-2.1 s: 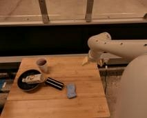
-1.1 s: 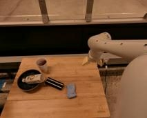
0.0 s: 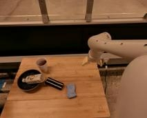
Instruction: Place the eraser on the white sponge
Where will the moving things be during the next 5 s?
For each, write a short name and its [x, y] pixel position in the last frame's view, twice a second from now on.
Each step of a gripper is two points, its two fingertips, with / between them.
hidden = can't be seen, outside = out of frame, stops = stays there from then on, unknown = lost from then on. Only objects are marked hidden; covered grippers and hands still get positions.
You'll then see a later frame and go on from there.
robot's right gripper: [84, 66]/[99, 65] [77, 67]/[92, 63] [60, 71]/[73, 64] [46, 80]/[58, 69] [46, 80]/[58, 69] [41, 80]/[52, 68] [40, 83]/[49, 71] [43, 85]/[53, 73] [42, 85]/[52, 74] [42, 84]/[52, 73] [46, 86]/[55, 75]

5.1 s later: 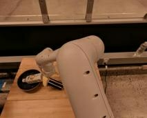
black eraser with white stripes: [54, 84] [54, 84] [55, 84] [55, 84] [55, 85] [57, 85] [65, 85] [70, 85] [70, 88] [71, 92] [72, 92]
robot's right gripper: [46, 86]/[56, 75] [45, 88]/[55, 77] [45, 89]/[52, 80] [48, 86]/[50, 84] [49, 84]/[50, 83] [52, 82]/[52, 81] [60, 79]/[61, 78] [65, 79]/[66, 78] [64, 82]/[65, 81] [66, 86]/[67, 85] [65, 88]/[69, 85]

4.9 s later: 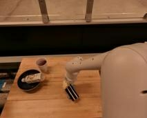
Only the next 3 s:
robot's right gripper: [66, 88]/[69, 85] [64, 88]/[70, 84] [64, 88]/[70, 84] [64, 88]/[70, 84] [64, 88]/[70, 84] [63, 89]/[71, 83] [61, 90]/[73, 82]

